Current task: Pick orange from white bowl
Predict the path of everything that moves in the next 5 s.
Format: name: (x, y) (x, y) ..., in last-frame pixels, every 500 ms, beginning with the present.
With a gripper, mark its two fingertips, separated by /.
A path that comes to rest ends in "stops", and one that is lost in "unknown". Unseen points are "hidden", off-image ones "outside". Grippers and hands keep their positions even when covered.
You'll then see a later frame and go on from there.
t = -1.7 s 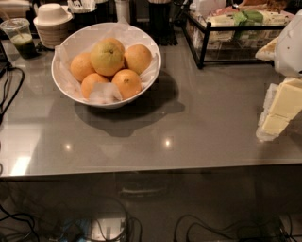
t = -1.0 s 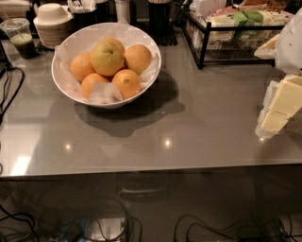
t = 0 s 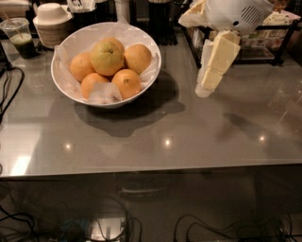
robot gripper: (201, 94)/(180, 21) (167, 89)/(147, 18) (139, 84)/(122, 17) (119, 78)/(105, 16) (104, 71)/(94, 13) (104, 72)/(100, 19) (101, 74)/(101, 27) (103, 77)/(105, 32) (99, 81)/(103, 36) (97, 84)/(101, 38) (99, 86)/(103, 40)

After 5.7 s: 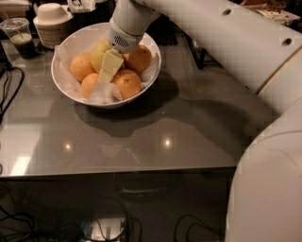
yellow-green orange: (107, 58) (107, 58) (107, 58) (107, 56) (107, 55) (107, 54) (108, 53) (108, 52) (106, 54) (109, 46) (117, 29)
robot gripper: (101, 88)/(107, 42) (102, 87)/(107, 42) (103, 86)/(108, 42) (103, 80)/(108, 43) (103, 74)/(108, 44) (103, 72)/(107, 42) (103, 71)/(107, 41) (104, 71)/(107, 40) (101, 71)/(106, 42) (106, 64)/(108, 34) (114, 49)/(115, 19)

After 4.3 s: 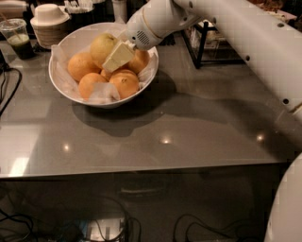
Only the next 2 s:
yellow-green orange: (107, 51) (114, 34) (117, 27) (120, 28) (125, 36)
robot gripper: (103, 69)/(106, 39) (111, 54)/(113, 24) (118, 50)/(117, 14) (124, 55)/(120, 10) (130, 69)/(124, 13)

